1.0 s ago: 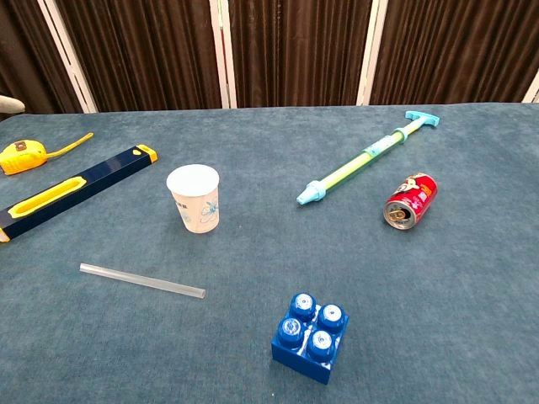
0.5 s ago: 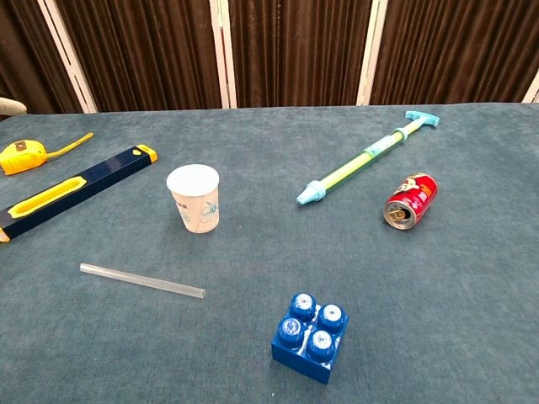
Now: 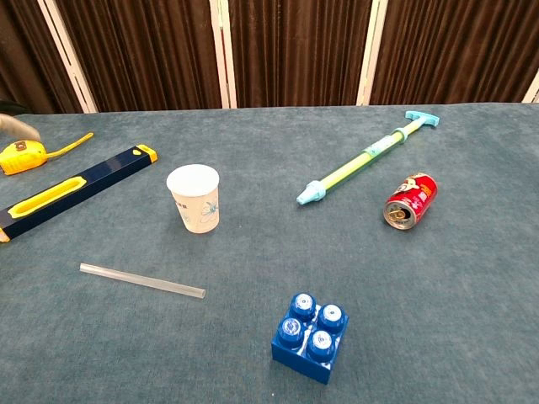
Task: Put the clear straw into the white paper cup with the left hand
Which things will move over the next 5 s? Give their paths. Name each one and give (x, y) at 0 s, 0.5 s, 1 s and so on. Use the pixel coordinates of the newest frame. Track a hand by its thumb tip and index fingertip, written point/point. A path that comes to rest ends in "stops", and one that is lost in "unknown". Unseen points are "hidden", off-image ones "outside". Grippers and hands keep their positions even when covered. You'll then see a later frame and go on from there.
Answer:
clear plastic straw: (142, 281) (142, 281) (142, 281) (142, 281) (142, 281) (139, 281) (137, 268) (131, 239) (158, 153) (202, 105) (211, 116)
left five-fingered robot hand: (0, 198)/(39, 140) (32, 279)/(63, 231) (104, 282)/(124, 255) (144, 287)/(156, 267) (145, 292)/(153, 275) (144, 292)/(149, 278) (141, 275)/(144, 265) (137, 246)/(139, 236) (161, 157)/(157, 146) (205, 108)/(200, 98) (215, 118)/(209, 108)

